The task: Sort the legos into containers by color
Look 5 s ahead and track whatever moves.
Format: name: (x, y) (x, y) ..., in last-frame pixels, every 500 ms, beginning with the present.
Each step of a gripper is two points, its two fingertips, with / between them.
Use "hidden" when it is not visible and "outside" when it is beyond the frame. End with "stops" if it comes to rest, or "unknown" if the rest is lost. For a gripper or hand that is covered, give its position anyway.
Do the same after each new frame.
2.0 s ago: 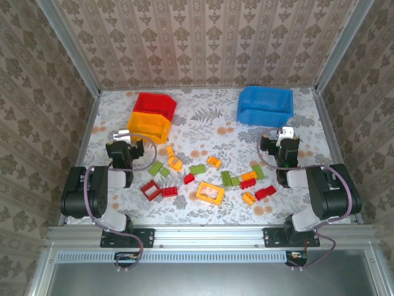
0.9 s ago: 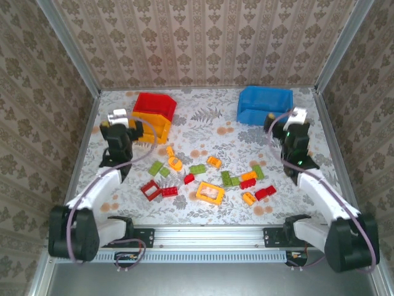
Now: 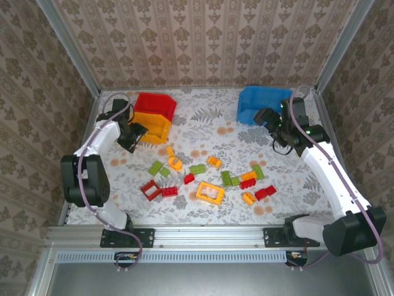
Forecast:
yellow bin: (148, 128) (150, 128) (154, 129) (165, 129) (176, 135) (179, 134) (177, 127) stops
red bin: (155, 107) (156, 107) (162, 109) (184, 116) (200, 127) (205, 131) (205, 126) stops
blue bin: (265, 107) (265, 107) (265, 107) (265, 107) (262, 109) (253, 119) (249, 123) (244, 120) stops
small yellow brick: (170, 151) (170, 151) (170, 151) (172, 153) (179, 158) (182, 162) stops
robot's left gripper: (136, 148)/(144, 136) (142, 142)/(148, 134) (145, 138)/(147, 136) (153, 136)/(155, 135) (162, 141)/(164, 140) (165, 137)/(167, 137) (163, 130)/(164, 130) (164, 127)/(166, 127) (157, 121)/(167, 120) (162, 154)/(174, 154) (158, 177)/(169, 176)
robot's right gripper: (259, 118)/(275, 132) (254, 117)/(269, 132) (264, 116)/(271, 131) (266, 106)/(270, 120) (270, 113)/(273, 118) (273, 120)/(275, 122) (263, 115)/(266, 116) (253, 113)/(257, 114) (253, 105)/(263, 106) (212, 159)/(221, 151) (207, 188)/(212, 179)

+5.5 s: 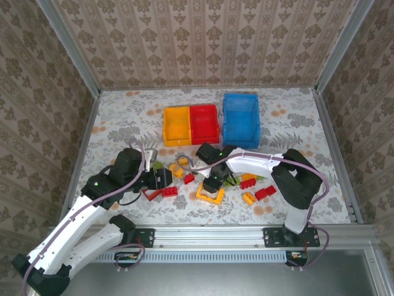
yellow window frame lego: (210, 193) (212, 178) (226, 142) (238, 118) (237, 119) (235, 119) (235, 119) (235, 119) (235, 119) hidden hidden
red window frame lego: (151, 190) (151, 190) (151, 190) (151, 190) (151, 190) (151, 190) (151, 190) (150, 185) (149, 172) (160, 149) (174, 124)
robot's left gripper: (160, 176)/(171, 176) (162, 175)/(174, 174) (176, 149)/(188, 149) (194, 130)/(207, 132) (197, 125)/(210, 128) (154, 150)/(166, 146) (138, 193)/(146, 189) (142, 195)/(146, 192) (141, 186)/(141, 186) (159, 121)/(159, 121) (170, 118)/(170, 118)
robot's right gripper: (209, 189)/(212, 184) (209, 186)/(210, 185) (238, 129)/(240, 129) (246, 116)/(247, 116) (239, 117)/(246, 117) (237, 105)/(247, 106) (194, 163)/(202, 159) (186, 173)/(192, 167) (183, 166)/(190, 160) (189, 121)/(202, 115) (196, 117)/(209, 113)

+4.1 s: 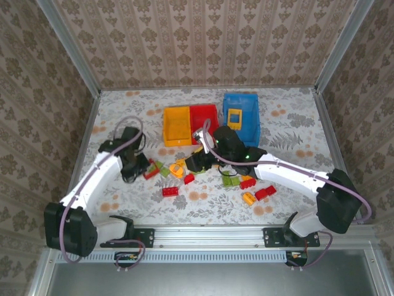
red window frame lego: (149, 170) (163, 144) (177, 118) (179, 125) (178, 125) hidden hidden hidden hidden hidden (178, 125)
long green brick: hidden hidden (258, 172) (258, 172) (258, 172) (258, 172) (259, 172) (261, 173) (256, 166) (211, 138) (201, 131)
robot's left gripper: (141, 173)/(141, 173) (163, 117)/(163, 117) (170, 119)/(170, 119) (171, 120)/(174, 120) (167, 116)/(177, 115) (187, 143)/(198, 143) (191, 144)/(202, 144) (195, 145)/(205, 145) (205, 143)/(215, 145) (173, 125)/(185, 124) (167, 140)/(178, 139)
robot's right gripper: (185, 161)/(193, 154) (190, 117)/(204, 112) (196, 118)/(210, 114) (202, 124)/(216, 120) (219, 141)/(232, 137) (252, 159)/(266, 160) (250, 167)/(263, 168) (256, 168)/(265, 169) (261, 163)/(267, 164) (206, 130)/(212, 130) (197, 125)/(204, 125)

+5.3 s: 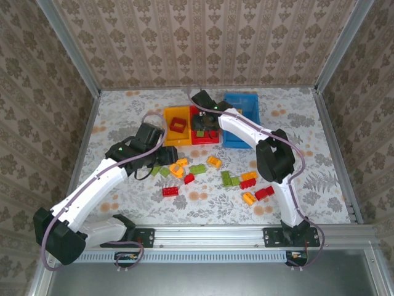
long red brick: (170, 192) (170, 192) (170, 192) (169, 191) (174, 143) hidden hidden hidden hidden hidden hidden
long yellow brick: (249, 176) hidden hidden hidden (249, 176) (249, 176) (249, 176) (249, 176) (249, 176) (249, 176) (246, 153)
robot's left gripper: (161, 157)/(174, 155) (158, 196)/(168, 184) (168, 197)/(171, 181) (170, 196)/(171, 189) (169, 141)/(173, 135) (173, 132)/(178, 129) (169, 133)/(179, 127) (195, 141)/(209, 141) (208, 149)/(219, 154) (209, 149)/(220, 154) (205, 145)/(218, 150)
robot's right gripper: (196, 126)/(206, 125) (193, 163)/(204, 153) (195, 173)/(204, 160) (195, 173)/(204, 160) (204, 146)/(218, 139) (204, 131)/(218, 127) (215, 150)/(230, 145) (250, 161)/(263, 168) (250, 166)/(260, 177) (248, 170)/(255, 180) (251, 158)/(254, 162)

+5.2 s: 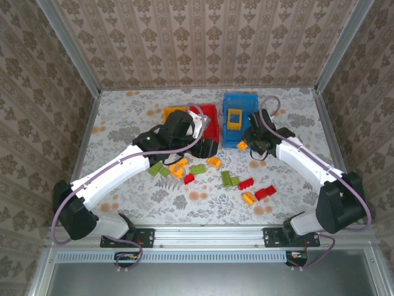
long yellow brick: (244, 144) (238, 136) (235, 139) hidden hidden hidden hidden (235, 139) (235, 139) hidden hidden
long green brick: (156, 168) (156, 168) (156, 168) (156, 168) (156, 168) (152, 169) (171, 139) (197, 128) (206, 128) stops
robot's left gripper: (204, 142)/(217, 147) (199, 141)/(212, 146) (148, 164)/(162, 158) (145, 166)/(159, 158) (152, 164)/(166, 166) (149, 170)/(157, 171) (161, 141)/(167, 141) (199, 124)/(205, 125) (200, 124)/(210, 124) (180, 132)/(192, 130) (165, 148)/(177, 145)
robot's right gripper: (247, 138)/(251, 142) (237, 130)/(244, 134) (221, 126)/(235, 128) (192, 157)/(205, 152) (189, 159)/(202, 154) (185, 158)/(197, 153) (196, 139)/(208, 135) (216, 120)/(230, 121) (221, 140)/(236, 139) (212, 166)/(224, 158) (212, 166)/(223, 159)

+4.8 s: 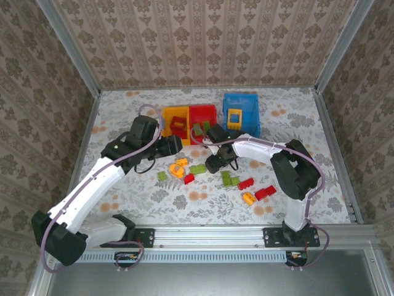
small red brick: (189, 179) (189, 179) (189, 179) hidden hidden hidden hidden hidden hidden (175, 129) hidden
robot's left gripper: (168, 147)/(180, 144) (164, 148)/(176, 145) (189, 141)/(202, 141) (184, 161)/(198, 167) (180, 180)/(193, 187) (180, 181)/(192, 188) (185, 179)/(192, 183) (183, 165)/(188, 167) (170, 127)/(174, 128) (168, 129)/(177, 129) (170, 126)/(183, 126)
robot's right gripper: (212, 168)/(224, 160) (212, 163)/(217, 160) (234, 130)/(240, 129) (229, 132)/(240, 133) (224, 131)/(238, 130) (226, 145)/(238, 146) (226, 147)/(238, 148) (221, 150)/(232, 150) (200, 137)/(211, 134) (202, 139)/(214, 136) (225, 156)/(238, 155)

